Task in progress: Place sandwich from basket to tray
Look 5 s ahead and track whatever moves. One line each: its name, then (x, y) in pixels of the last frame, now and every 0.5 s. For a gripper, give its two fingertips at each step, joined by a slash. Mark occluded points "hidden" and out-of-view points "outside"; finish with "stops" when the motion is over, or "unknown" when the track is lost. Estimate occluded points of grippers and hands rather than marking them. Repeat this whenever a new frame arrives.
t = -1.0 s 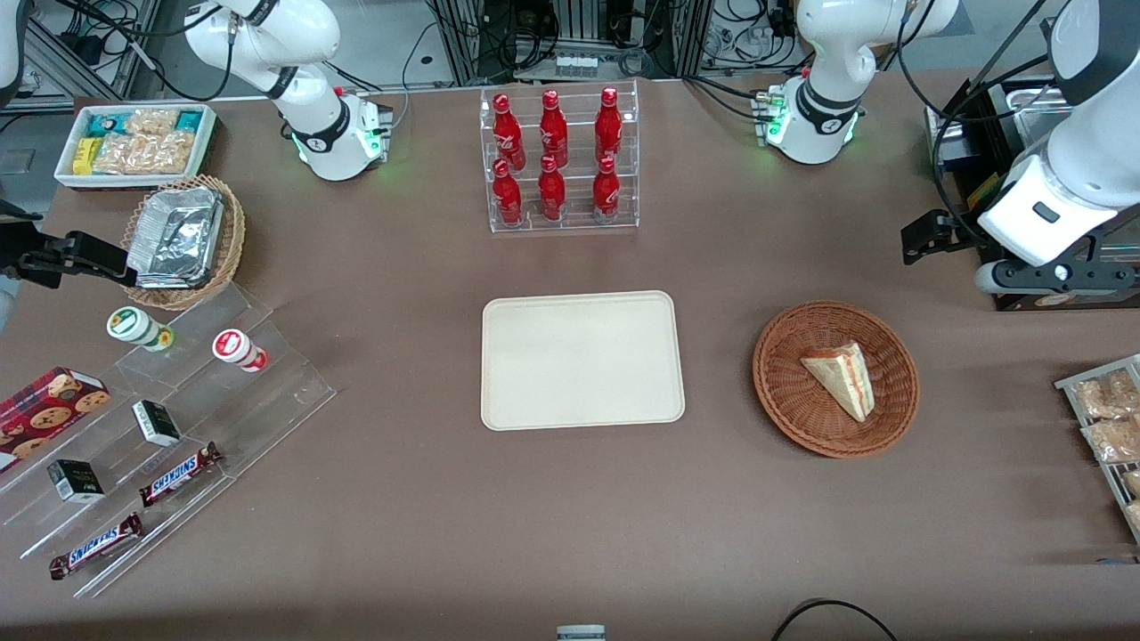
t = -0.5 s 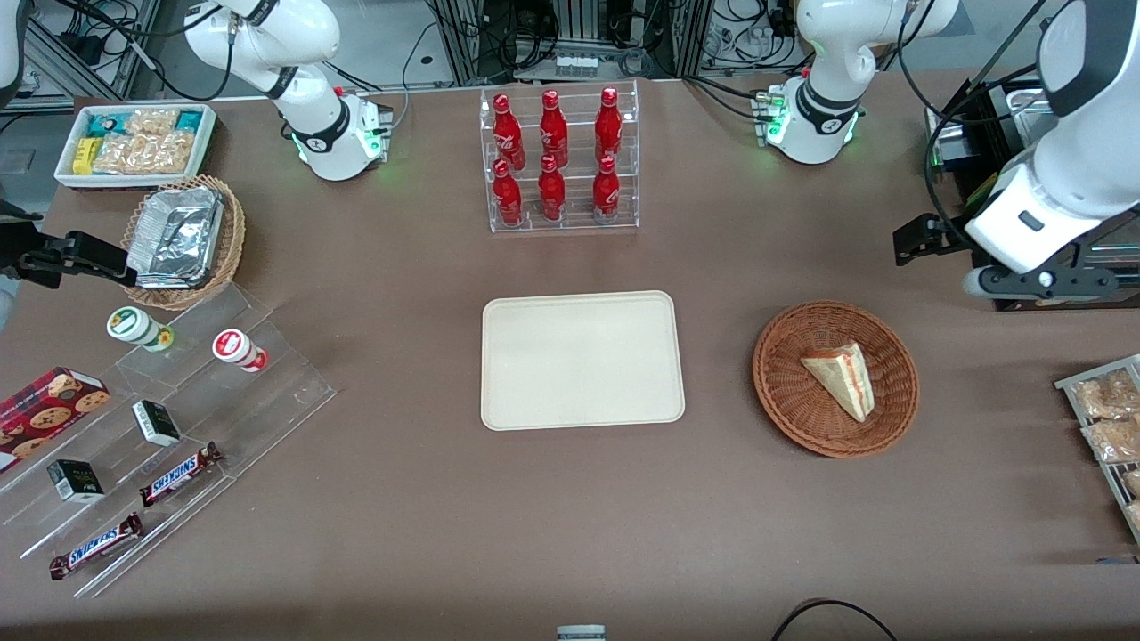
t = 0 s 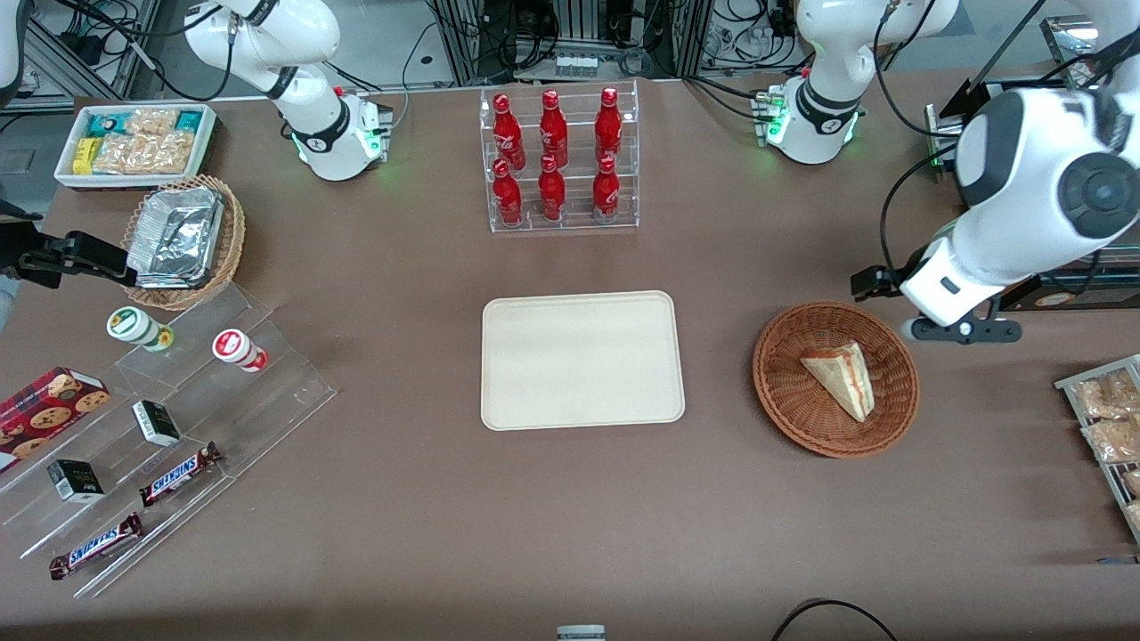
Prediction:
wedge sandwich: (843, 377) (843, 377) (843, 377) (843, 377) (843, 377) (843, 377) (843, 377) (844, 371) (797, 360) (727, 357) (658, 357)
gripper: (860, 296)/(920, 297) (837, 320)/(891, 320) (835, 342)/(884, 330) (839, 356)/(878, 330) (836, 363)/(870, 333) (827, 377)/(859, 346) (827, 375)/(849, 353) (836, 359)/(846, 351) (808, 340)/(817, 336) (708, 333)/(717, 331) (636, 335)/(644, 332)

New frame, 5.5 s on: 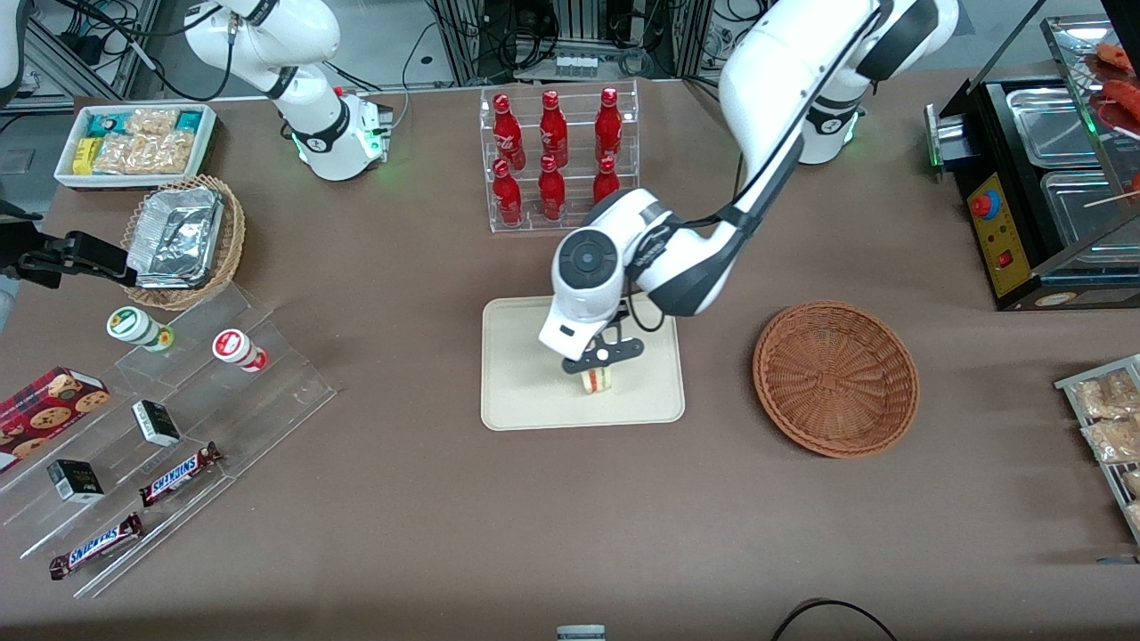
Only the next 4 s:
gripper: (585, 332)/(593, 330) (570, 342)/(577, 340) (570, 344)/(578, 341) (555, 351)/(586, 340) (560, 341)/(611, 326) (640, 336)/(698, 326) (763, 344)/(824, 333) (858, 316)/(924, 312) (903, 275)/(974, 277)

